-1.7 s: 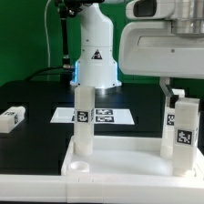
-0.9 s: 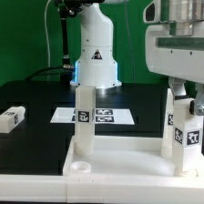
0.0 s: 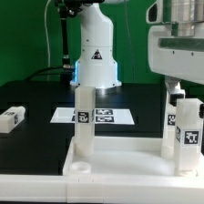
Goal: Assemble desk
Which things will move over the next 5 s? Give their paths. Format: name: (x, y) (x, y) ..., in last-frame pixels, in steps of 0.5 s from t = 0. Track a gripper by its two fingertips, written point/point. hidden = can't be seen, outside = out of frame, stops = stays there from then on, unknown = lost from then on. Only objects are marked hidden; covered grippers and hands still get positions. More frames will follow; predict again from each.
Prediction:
gripper: (181, 106)/outside (173, 108)/outside (170, 110)/outside (170, 111)/outside (182, 112)/(202, 112) (182, 111)/(202, 113) (183, 111)/(199, 115) (190, 111)/(199, 116) (187, 109)/outside (179, 109)/outside (176, 109)/outside

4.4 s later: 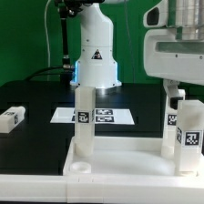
gripper: (180, 109)/outside (177, 108)/outside (174, 110)/outside (171, 111)/outside (183, 111)/(202, 111) (181, 111)/(202, 112) (181, 111)/(199, 115) (184, 110)/(196, 115) (186, 111)/(195, 115) (176, 107)/outside (171, 109)/outside

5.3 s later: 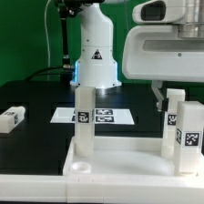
gripper: (170, 110)/outside (178, 111)/outside (182, 111)/(202, 113) (180, 111)/(199, 115) (184, 111)/(196, 116) (183, 110)/(198, 118) (179, 106)/outside (180, 108)/outside (176, 111)/outside (177, 112)/outside (185, 112)/outside

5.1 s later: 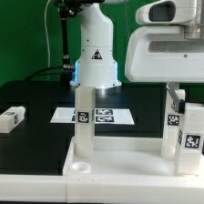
gripper: (185, 112)/outside (185, 111)/outside (187, 112)/(202, 116) (188, 111)/(198, 116) (184, 109)/outside (176, 110)/outside (173, 111)/outside (175, 113)/outside (179, 114)/outside (183, 114)/(202, 114) (182, 113)/(202, 115)

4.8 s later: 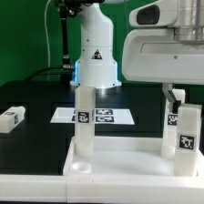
white desk leg: (188, 142) (188, 142) (189, 142) (189, 142) (189, 142) (189, 142) (189, 142) (186, 142) (181, 142) (169, 140) (168, 138)
white desk top: (136, 162) (136, 162) (136, 162) (136, 162) (136, 162) (136, 162) (136, 162) (131, 161) (127, 159) (120, 154) (119, 157)
white desk leg: (85, 121) (85, 121) (85, 121) (85, 121) (85, 121) (85, 121) (85, 121) (84, 120) (86, 116) (90, 110) (84, 114)
white desk leg: (173, 124) (173, 124) (173, 124) (173, 124) (173, 124) (173, 124) (173, 124) (171, 124) (172, 124) (172, 123) (167, 121)
gripper: (181, 113)/(202, 115) (184, 112)/(202, 116) (186, 112)/(200, 116) (177, 110)/outside (174, 113)/outside (170, 114)/outside (169, 116)/outside (179, 116)/(198, 116) (177, 115)/(198, 117) (165, 113)/(184, 117) (151, 111)/(182, 119)

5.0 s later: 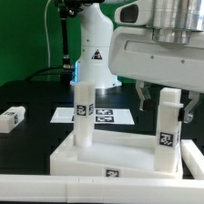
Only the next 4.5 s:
white desk leg: (168, 138) (176, 135) (179, 134) stops
white desk top: (119, 157) (123, 158) stops
white desk leg: (84, 114) (76, 118) (72, 120) stops
white desk leg: (167, 121) (160, 119) (157, 118) stops
gripper: (151, 111)/(182, 119) (132, 75)/(173, 79) (85, 73)/(124, 78) (49, 78)/(88, 81) outside/(36, 93) outside/(10, 106) outside/(5, 112) outside/(7, 118) outside/(11, 118) outside/(17, 119)

